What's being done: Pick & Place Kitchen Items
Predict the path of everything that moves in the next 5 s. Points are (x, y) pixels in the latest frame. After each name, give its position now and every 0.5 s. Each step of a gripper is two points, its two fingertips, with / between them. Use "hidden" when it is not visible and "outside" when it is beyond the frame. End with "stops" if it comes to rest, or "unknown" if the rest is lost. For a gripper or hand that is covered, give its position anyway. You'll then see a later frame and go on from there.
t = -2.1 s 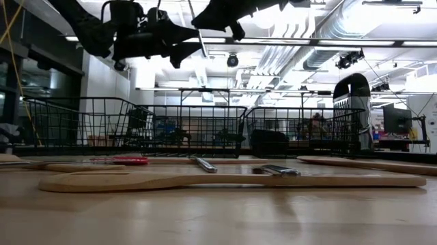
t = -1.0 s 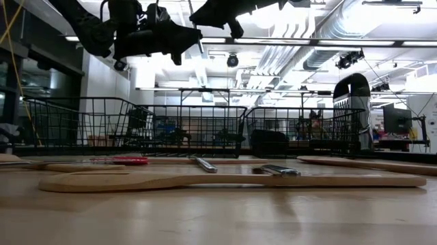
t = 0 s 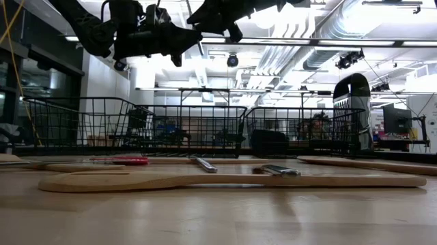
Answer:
silver table knife: (194, 24) (188, 59) (185, 76) (183, 94) (184, 110) (188, 122) (188, 133) (187, 142) (187, 150) stops
robot's left gripper: (202, 37)/(201, 35) (193, 71)/(193, 69) (179, 103)/(180, 102) (171, 106)/(171, 106) (172, 119)/(172, 119) (168, 131)/(169, 131) (172, 139)/(172, 139) (172, 147)/(173, 147) (173, 147)/(175, 147) (180, 124)/(182, 123) (178, 83)/(180, 81)
robot's right gripper: (189, 21)/(193, 27) (213, 29)/(219, 34) (244, 43)/(251, 46) (263, 53)/(270, 52) (277, 31)/(284, 32) (292, 24)/(299, 25) (292, 24)/(300, 26) (292, 24)/(299, 26) (292, 24)/(299, 26) (293, 25)/(301, 27) (298, 28)/(306, 30)

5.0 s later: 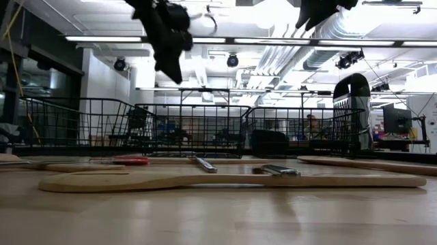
silver table knife: (276, 170) (276, 170) (276, 170) (276, 170) (276, 170) (276, 170) (278, 170) (281, 171) (286, 171) (292, 170) (292, 157)
robot's left gripper: (178, 83)/(180, 81) (157, 55)/(156, 52) (135, 38)/(133, 34) (131, 37)/(128, 32) (131, 37)/(129, 32) (131, 37)/(129, 32) (131, 38)/(129, 34) stops
robot's right gripper: (298, 28)/(306, 30) (292, 18)/(302, 25) (282, 20)/(296, 31) (279, 68)/(300, 76) (264, 124)/(290, 131) (262, 149)/(290, 155) (259, 170)/(284, 175) (275, 191)/(291, 193) (282, 194)/(298, 195) (287, 194)/(292, 194) (273, 160)/(278, 161)

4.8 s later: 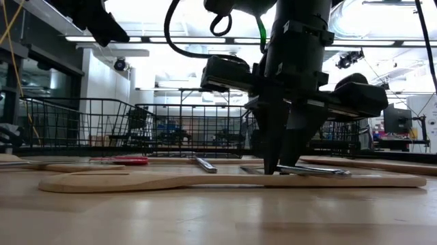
silver table knife: (294, 170) (288, 138) (282, 105) (269, 76) (243, 71) (232, 67) (222, 59) (212, 50) (205, 41) (198, 32) (193, 24)
robot's left gripper: (129, 41)/(126, 36) (130, 40)/(127, 36) (130, 40)/(127, 36) (130, 40)/(128, 35) (131, 39)/(128, 35) (142, 44)/(139, 39) (162, 46)/(160, 44) (184, 49)/(183, 46) (196, 56)/(193, 49) (202, 56)/(196, 42) (210, 37)/(201, 22)
robot's right gripper: (279, 175)/(284, 176) (272, 146)/(276, 147) (276, 114)/(279, 115) (258, 74)/(260, 75) (240, 71)/(242, 72) (230, 67)/(232, 67) (226, 63)/(228, 63) (209, 49)/(211, 50) (199, 34)/(200, 35) (194, 26)/(195, 27) (189, 20)/(190, 22)

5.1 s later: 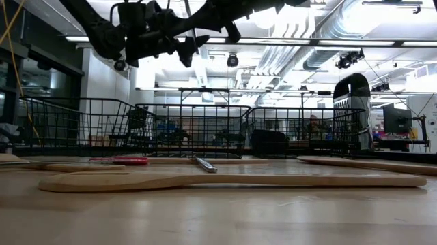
silver table knife: (192, 24) (192, 24) (191, 27) (189, 34) (188, 60) (186, 86) (182, 95) (182, 108) (183, 120) (187, 124) (193, 125)
robot's left gripper: (209, 36)/(200, 22) (201, 37)/(198, 32) (200, 36)/(199, 34) (196, 50)/(195, 48) (192, 66)/(192, 64) (188, 95)/(188, 94) (174, 108)/(174, 108) (169, 122)/(169, 122) (166, 133)/(167, 133) (167, 137)/(168, 137) (177, 132)/(178, 131)
robot's right gripper: (189, 20)/(190, 22) (189, 21)/(190, 22) (189, 21)/(191, 24) (213, 27)/(219, 35) (243, 55)/(250, 58) (252, 58)/(259, 64) (274, 55)/(281, 62) (281, 55)/(287, 64) (281, 56)/(288, 64) stops

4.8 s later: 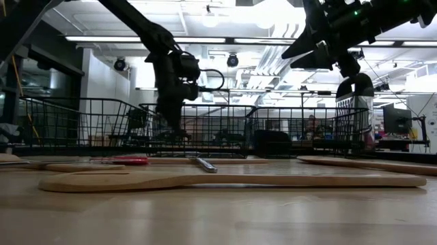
silver table knife: (193, 121) (193, 131) (192, 140) (191, 150) stops
robot's left gripper: (176, 131)/(177, 131) (178, 142)/(179, 142) (176, 147)/(177, 147) (180, 137)/(181, 137) (181, 103)/(183, 102) (166, 78)/(166, 75) (155, 87)/(150, 86) (175, 113)/(153, 117) (202, 125)/(180, 136) (202, 142)/(177, 147) (212, 153)/(188, 160)
robot's right gripper: (282, 58)/(289, 66) (283, 58)/(290, 67) (283, 59)/(290, 67) (283, 59)/(290, 67) (282, 57)/(289, 66) (283, 47)/(289, 57) (283, 45)/(287, 56) (282, 43)/(286, 54) (284, 38)/(286, 52) (302, 17)/(302, 31) (309, 18)/(309, 31)

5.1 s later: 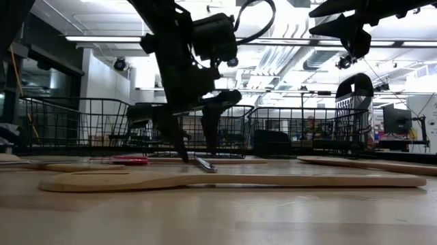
silver table knife: (203, 164) (203, 164) (204, 164) (205, 164) (209, 152) (218, 106) (210, 81) (207, 103) (206, 126) (206, 140) (206, 150)
robot's left gripper: (212, 154)/(188, 161) (209, 166)/(188, 171) (201, 169)/(189, 171) (190, 173)/(186, 173) (203, 150)/(200, 151) (221, 103)/(220, 103) (216, 77)/(216, 77) (206, 100)/(207, 100) (205, 125)/(206, 125) (204, 139)/(205, 139) (200, 141)/(200, 141)

